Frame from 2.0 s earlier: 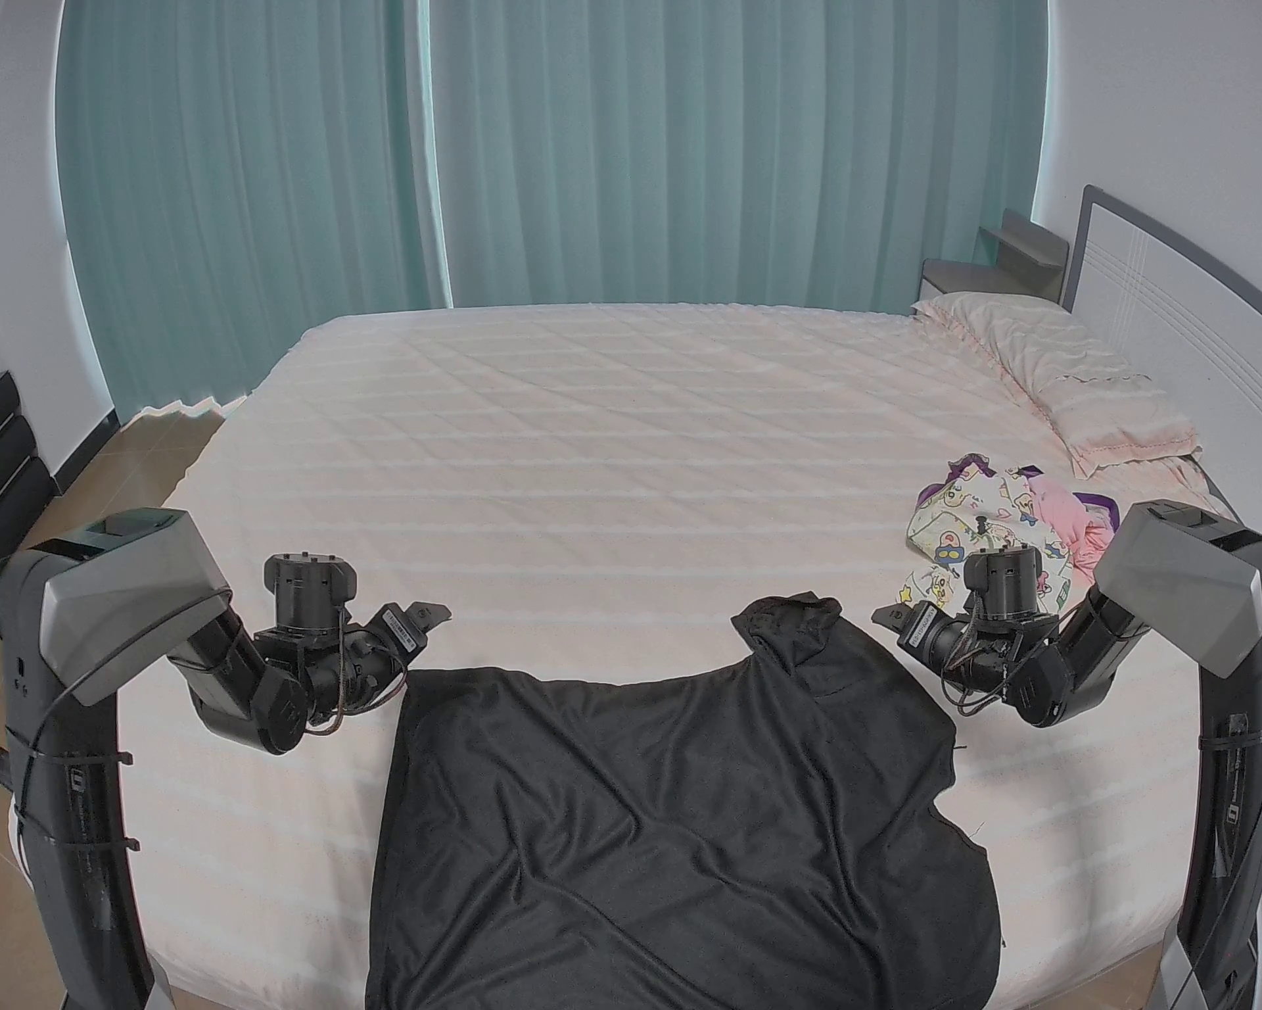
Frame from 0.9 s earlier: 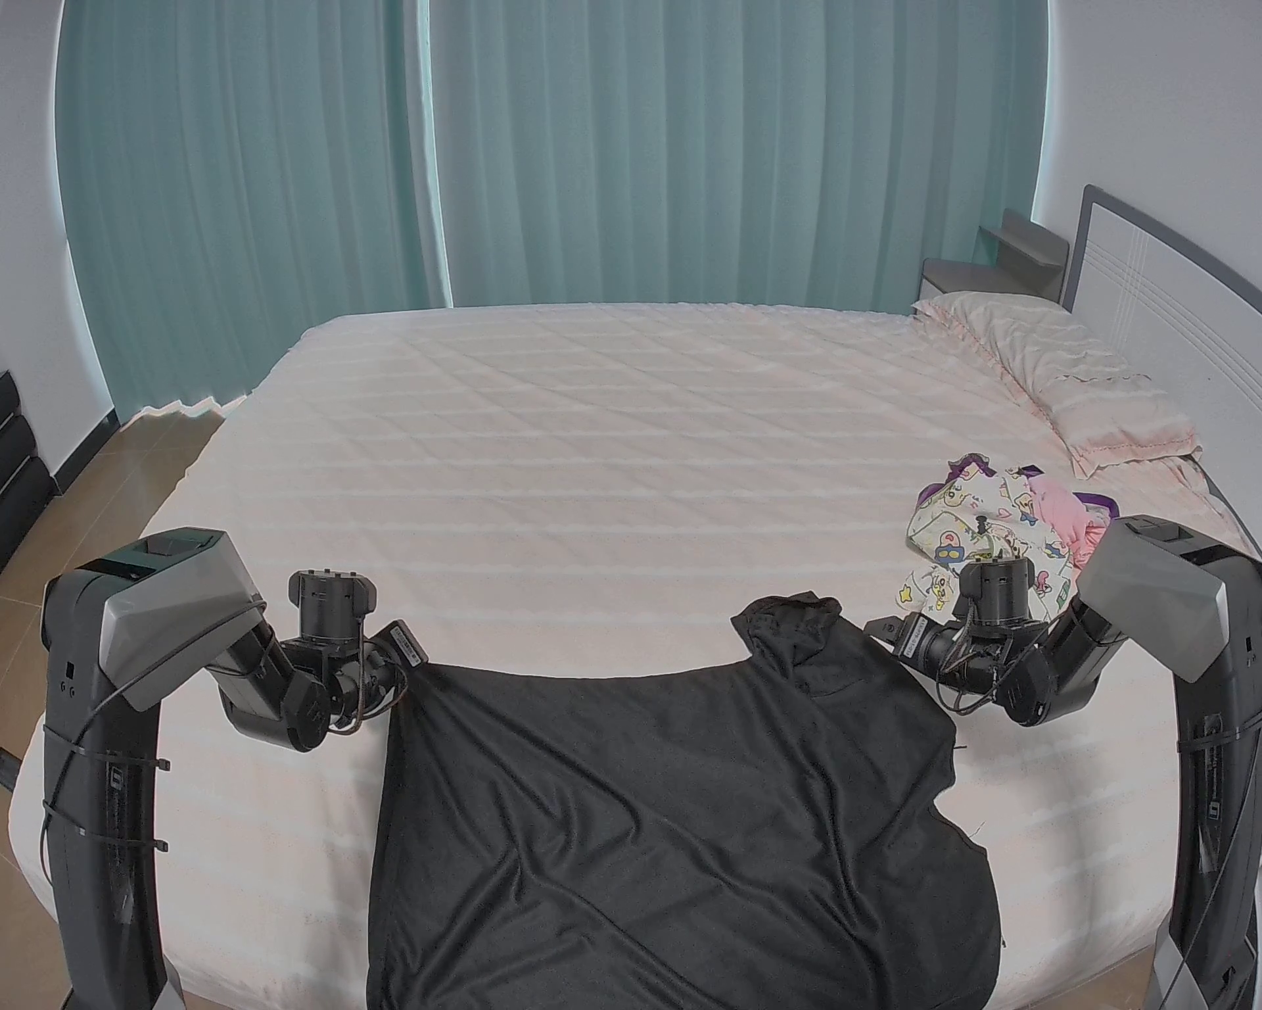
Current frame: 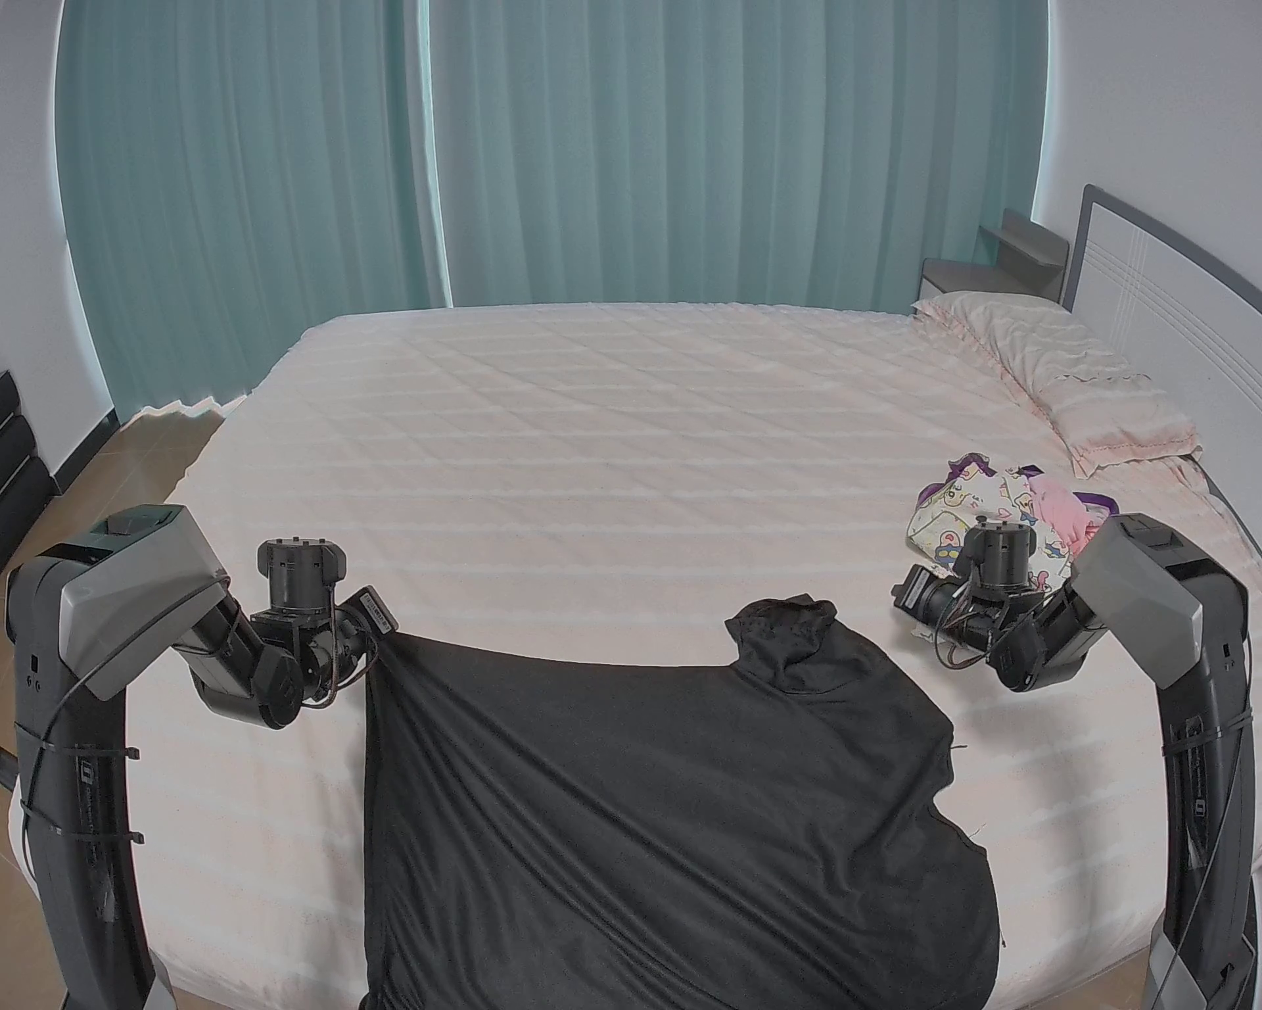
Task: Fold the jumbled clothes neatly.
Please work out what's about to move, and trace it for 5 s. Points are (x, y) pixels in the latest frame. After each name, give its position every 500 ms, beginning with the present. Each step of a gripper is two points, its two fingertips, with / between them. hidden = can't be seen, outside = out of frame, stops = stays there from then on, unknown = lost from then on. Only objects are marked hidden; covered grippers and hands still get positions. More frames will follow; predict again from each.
black T-shirt: (682, 838) (680, 838) (680, 838) (677, 837) (678, 840) (678, 825) (677, 795) (678, 805) (678, 809) (678, 805) (676, 781)
robot's left gripper: (366, 622)/(370, 619) (358, 619)/(362, 616) (357, 631)/(361, 628) (349, 613)/(353, 610) (355, 625)/(360, 622) (355, 619)/(360, 616) (358, 591)/(362, 588) (373, 601)/(377, 598) (346, 625)/(407, 581) (332, 676)/(394, 622) (336, 822)/(404, 769)
robot's right gripper: (894, 590)/(897, 592) (850, 612)/(899, 634) (847, 623)/(855, 626) (874, 575)/(880, 578) (819, 641)/(865, 656) (865, 589)/(868, 591) (888, 504)/(892, 506) (883, 530)/(888, 533) (857, 559)/(914, 587) (914, 613)/(968, 657) (961, 711)/(1008, 762)

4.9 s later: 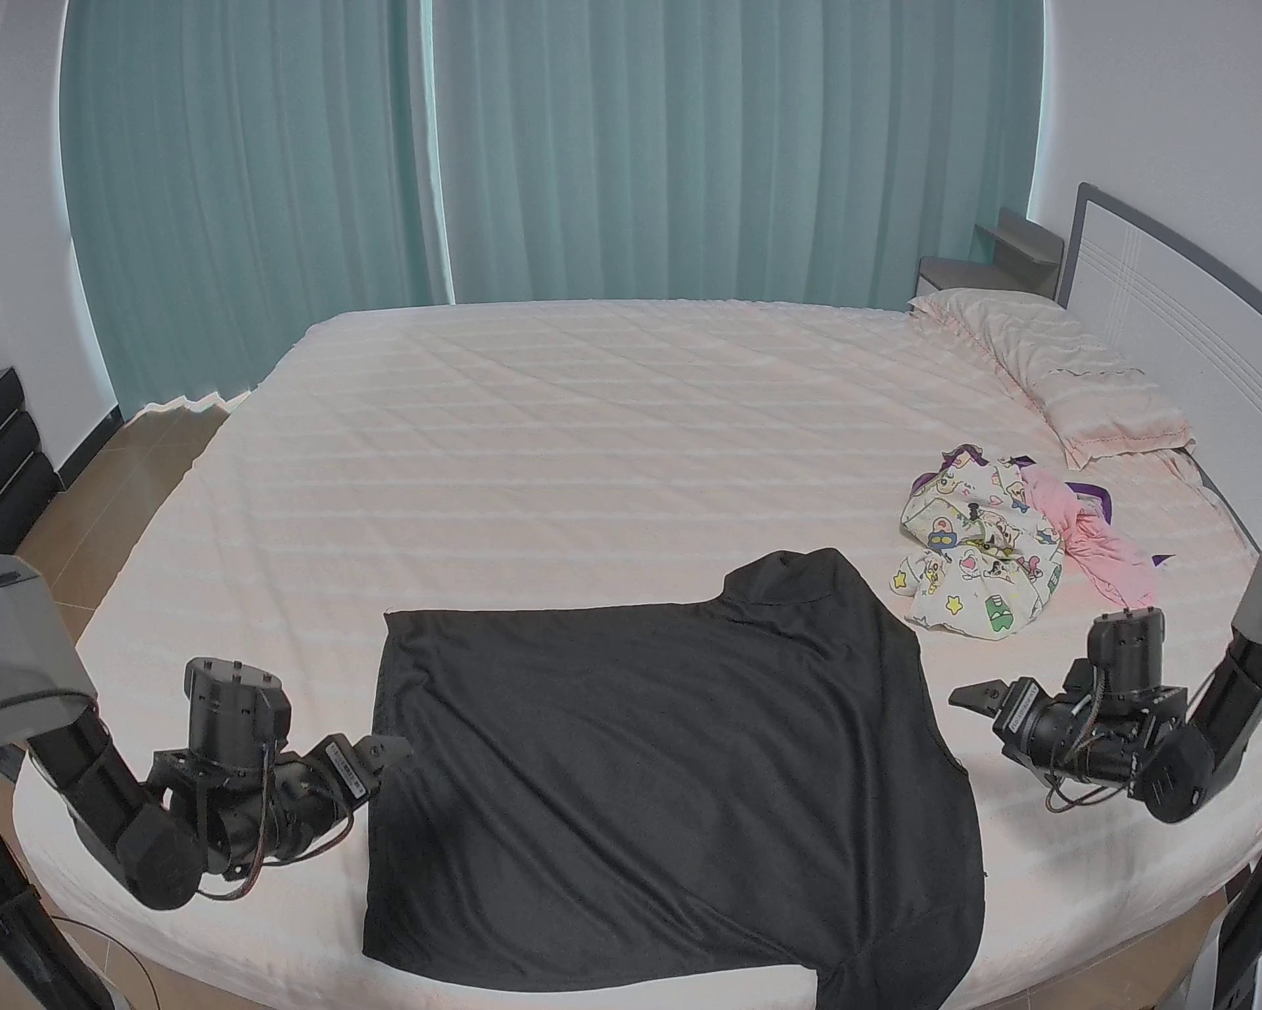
black T-shirt: (676, 789) (676, 748) (674, 704) (674, 702) (673, 700) (672, 698) (671, 696) (671, 693) (668, 692) stops
robot's left gripper: (336, 801)/(404, 747) (346, 883)/(414, 831) (365, 888)/(434, 840) (378, 862)/(444, 811) (393, 837)/(406, 827) (370, 853)/(374, 850) (365, 846)/(369, 843) (353, 832)/(356, 828) (342, 829)/(345, 825) (331, 827)/(335, 824) (316, 835)/(319, 832)
robot's right gripper: (954, 698)/(1005, 748) (957, 754)/(1001, 804) (950, 768)/(996, 817) (952, 760)/(999, 809) (948, 764)/(996, 812) (950, 774)/(1007, 805) (920, 779)/(973, 806) (948, 748)/(951, 750) (946, 759)/(950, 762) (953, 722)/(996, 760) (968, 702)/(1006, 746)

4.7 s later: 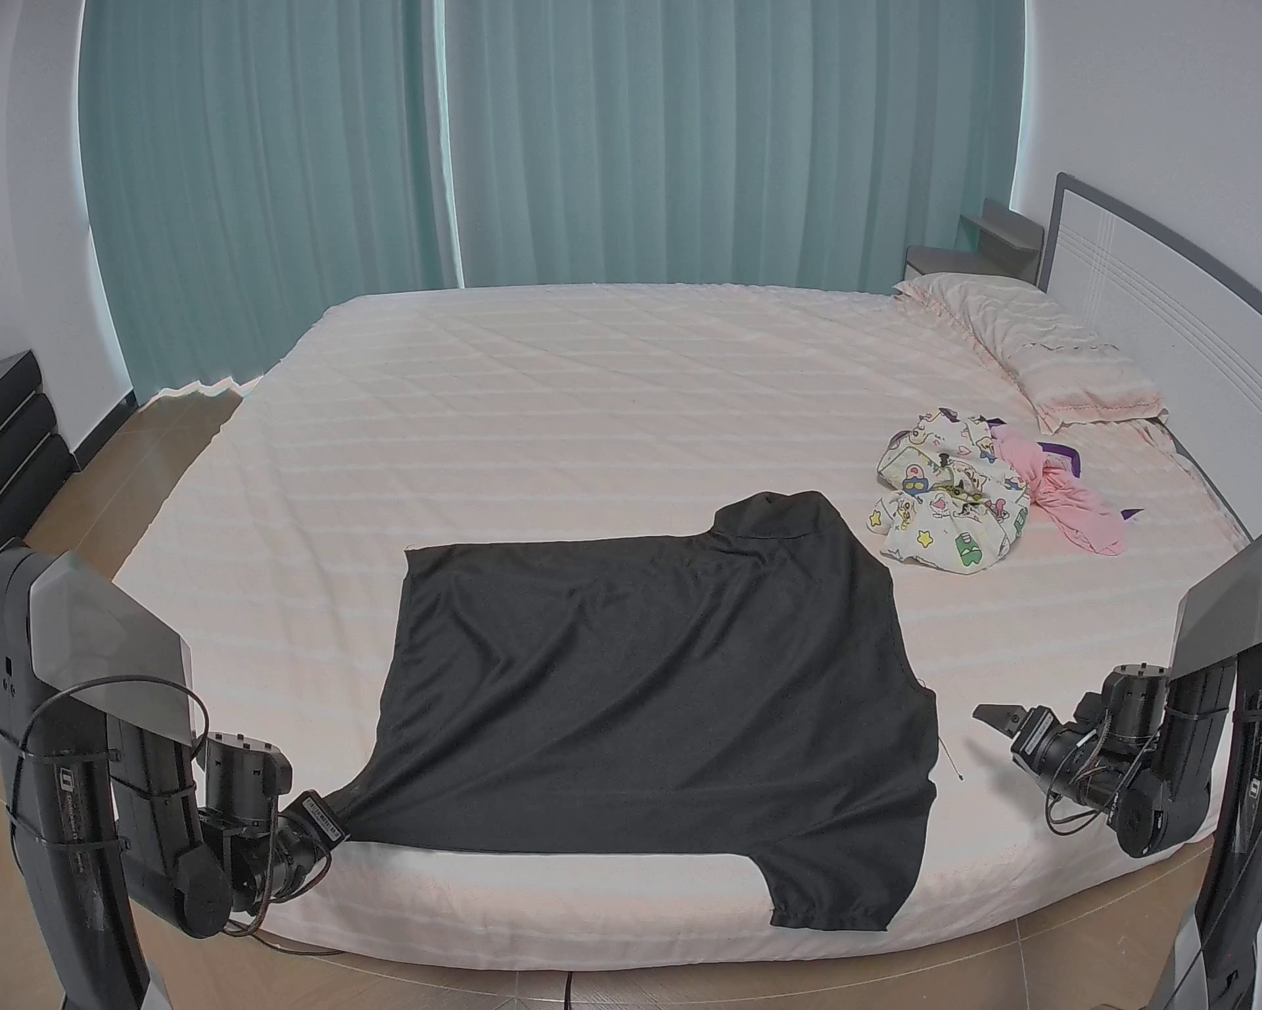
robot's left gripper: (321, 830)/(325, 827) (317, 835)/(321, 832) (329, 838)/(332, 835) (357, 842)/(361, 838) (365, 836)/(369, 833) (369, 837)/(372, 834) (369, 839)/(372, 835) (369, 838)/(372, 834) (368, 835)/(371, 832) (356, 825)/(360, 822) (345, 878)/(349, 875)
robot's right gripper: (977, 710)/(1014, 755) (929, 718)/(972, 758) (914, 753)/(919, 757) (933, 688)/(936, 691) (930, 692)/(976, 728) (894, 820)/(950, 849) (875, 857)/(938, 882) (870, 854)/(919, 877) (909, 865)/(913, 867) (944, 878)/(948, 879) (959, 889)/(964, 889)

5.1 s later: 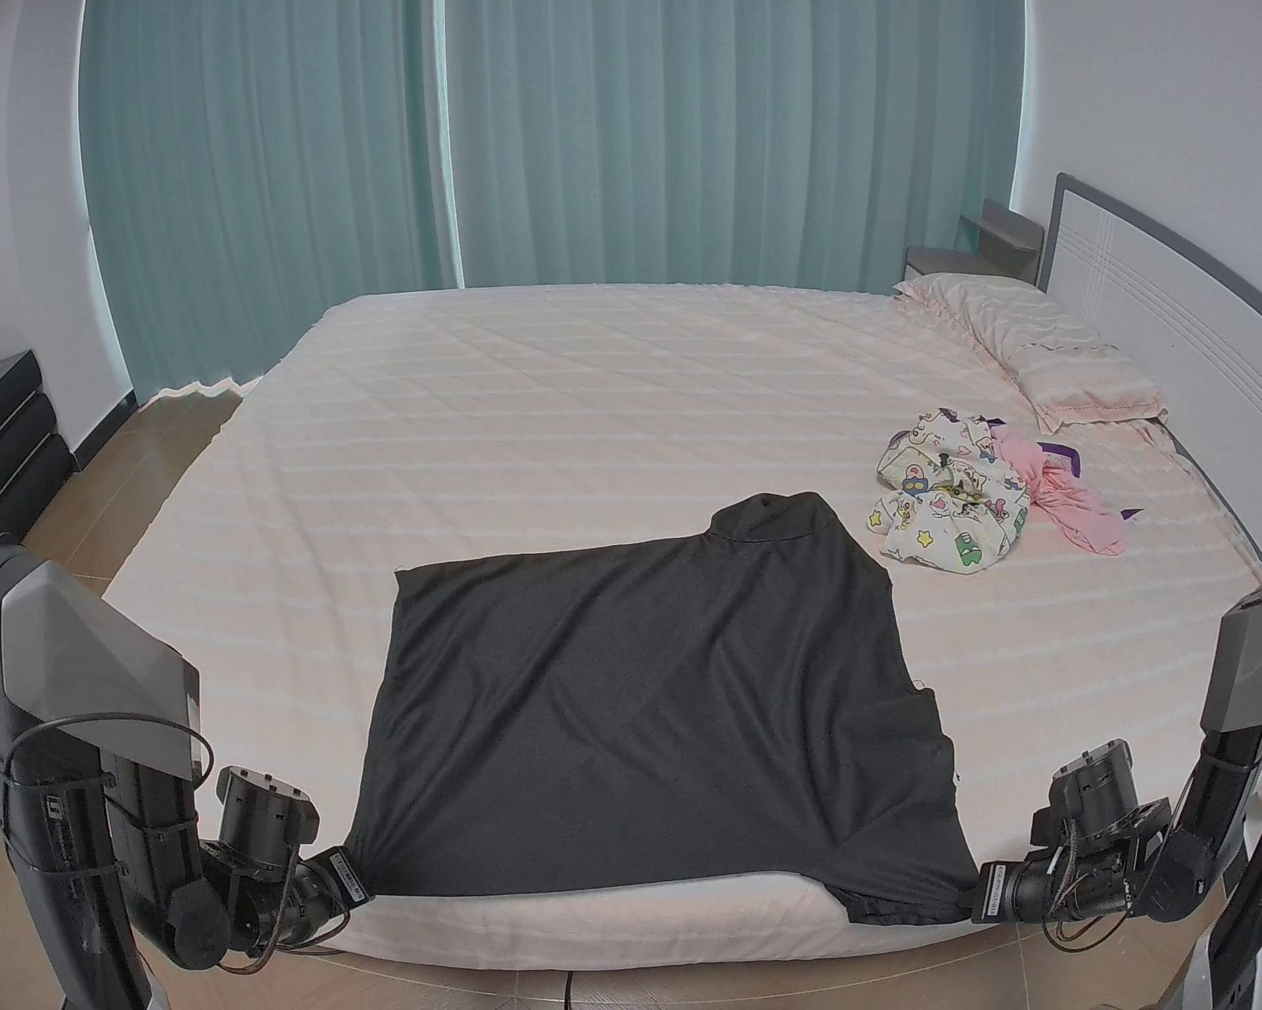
black T-shirt: (666, 718) (668, 738) (669, 757) (668, 763) (665, 736) (664, 708) (662, 703) stops
robot's left gripper: (345, 884)/(350, 882) (360, 923)/(365, 922) (364, 970)/(370, 969) (366, 969)/(372, 968) (346, 878)/(351, 876) (328, 834)/(333, 832) (332, 794)/(337, 791) (338, 765)/(343, 762) (347, 754)/(351, 751) (361, 740)/(365, 736) (335, 760)/(399, 711)
robot's right gripper: (964, 896)/(969, 897) (984, 908)/(989, 907) (994, 921)/(999, 920) (998, 903)/(1003, 902) (1005, 785)/(1010, 785) (1000, 728)/(1004, 729) (978, 684)/(982, 685) (951, 660)/(955, 661) (937, 650)/(941, 652) (926, 653)/(930, 655) (896, 639)/(954, 677)

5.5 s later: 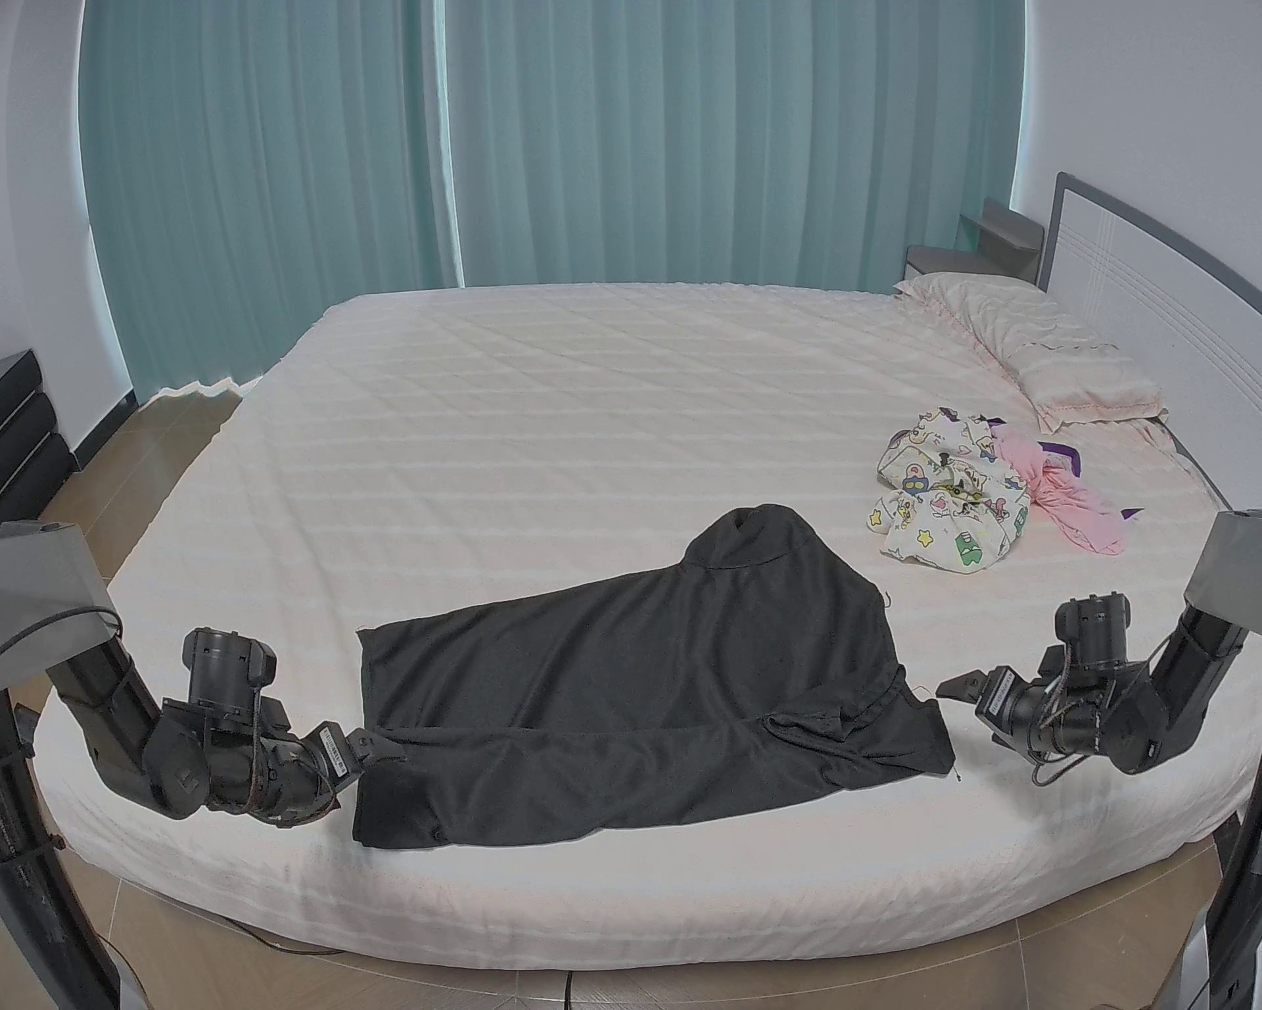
black T-shirt: (659, 696) (659, 696) (659, 696) (659, 696) (659, 696) (659, 696) (657, 699) (651, 706) (651, 707) (651, 712) (651, 722)
robot's left gripper: (338, 801)/(401, 754) (341, 818)/(407, 786) (370, 843)/(378, 840) (355, 869)/(359, 868) (343, 854)/(410, 827) (354, 831)/(425, 802) (373, 853)/(377, 851) (363, 875)/(369, 874) (304, 835)/(375, 808) (304, 762)/(357, 704) (308, 760)/(358, 698)
robot's right gripper: (941, 688)/(994, 733) (945, 741)/(995, 782) (942, 751)/(993, 791) (942, 752)/(994, 792) (941, 754)/(993, 793) (939, 755)/(991, 794) (940, 756)/(992, 794) (940, 757)/(992, 795) (941, 755)/(993, 794) (943, 740)/(994, 779) (945, 738)/(995, 777)

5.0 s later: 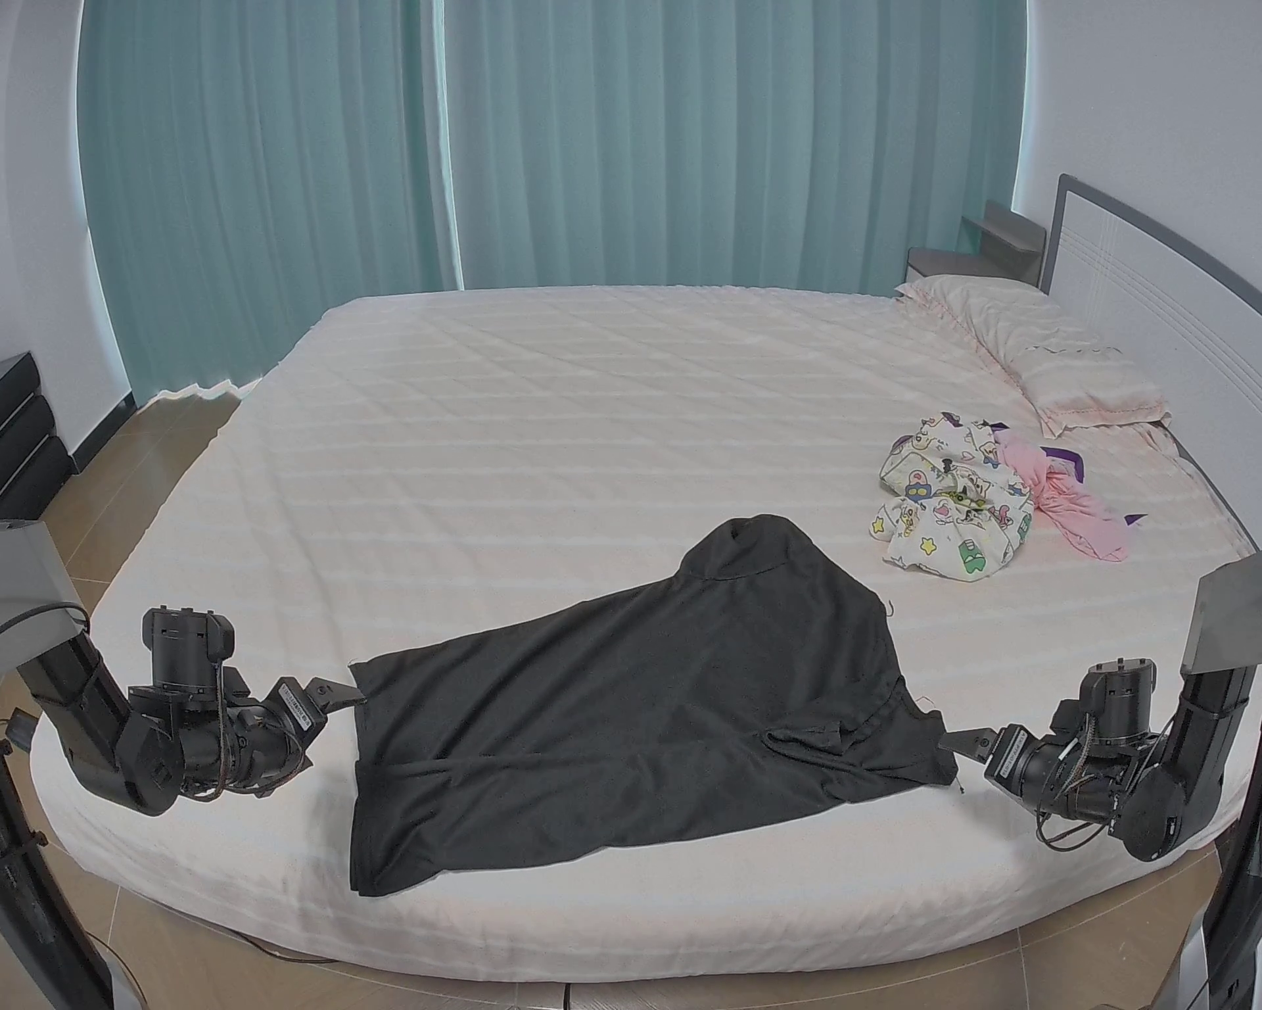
black T-shirt: (651, 718) (653, 781) (655, 805) (655, 805) (653, 804) (646, 798) (643, 795) (643, 794) (643, 781) (643, 740) (643, 734)
robot's left gripper: (308, 759)/(358, 698) (312, 760)/(362, 698) (315, 770)/(370, 716) (327, 753)/(383, 705) (351, 742)/(355, 739) (324, 698)/(327, 695) (321, 687)/(324, 684) (288, 713)/(339, 665) (292, 802)/(342, 747) (311, 816)/(358, 759) (314, 815)/(360, 758)
robot's right gripper: (945, 738)/(995, 777) (945, 738)/(995, 777) (946, 739)/(996, 777) (946, 740)/(996, 779) (946, 741)/(996, 779) (947, 740)/(997, 779) (947, 740)/(998, 779) (947, 740)/(997, 779) (946, 742)/(997, 780) (924, 681)/(963, 741) (848, 676)/(898, 734)

